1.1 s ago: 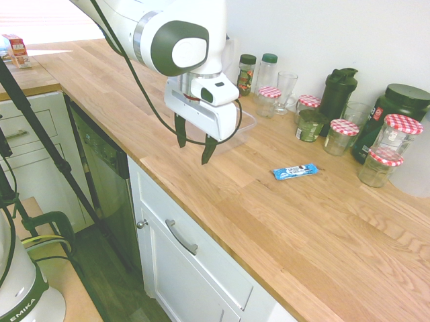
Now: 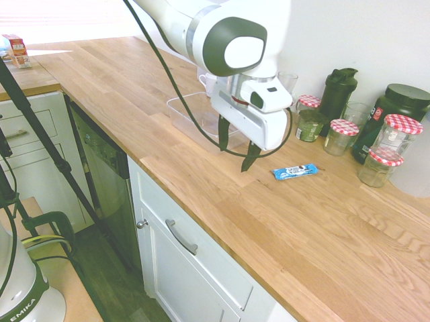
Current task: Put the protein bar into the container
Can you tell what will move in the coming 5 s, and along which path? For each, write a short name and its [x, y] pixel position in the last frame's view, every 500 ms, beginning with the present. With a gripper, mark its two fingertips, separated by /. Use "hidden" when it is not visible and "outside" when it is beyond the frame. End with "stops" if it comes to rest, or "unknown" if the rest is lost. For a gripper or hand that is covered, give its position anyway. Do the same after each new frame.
blue protein bar: [295, 172] [295, 172] [295, 172] [295, 172] [295, 172] [295, 172] [295, 172] [292, 171] [294, 160] [297, 147] [278, 130]
gripper: [244, 169]/[225, 150] [269, 167]/[249, 148] [282, 173]/[262, 154] [292, 174]/[274, 156] [302, 176]/[283, 158] [304, 180]/[285, 162] [302, 178]/[283, 161] [298, 175]/[284, 162] [295, 171]/[289, 166] [298, 164]/[294, 160] [282, 120]/[276, 116]

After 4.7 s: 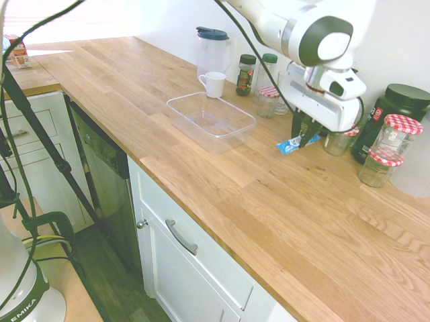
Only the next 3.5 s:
blue protein bar: [298, 142] [268, 124] [238, 106] [229, 110] [223, 117] [222, 124] [221, 131] [220, 135]
gripper: [301, 148]/[296, 144] [267, 110]/[262, 107] [240, 104]/[235, 102] [231, 110]/[227, 108] [226, 117]/[222, 114] [224, 120]/[220, 118] [223, 122]/[218, 120] [224, 114]/[212, 108]

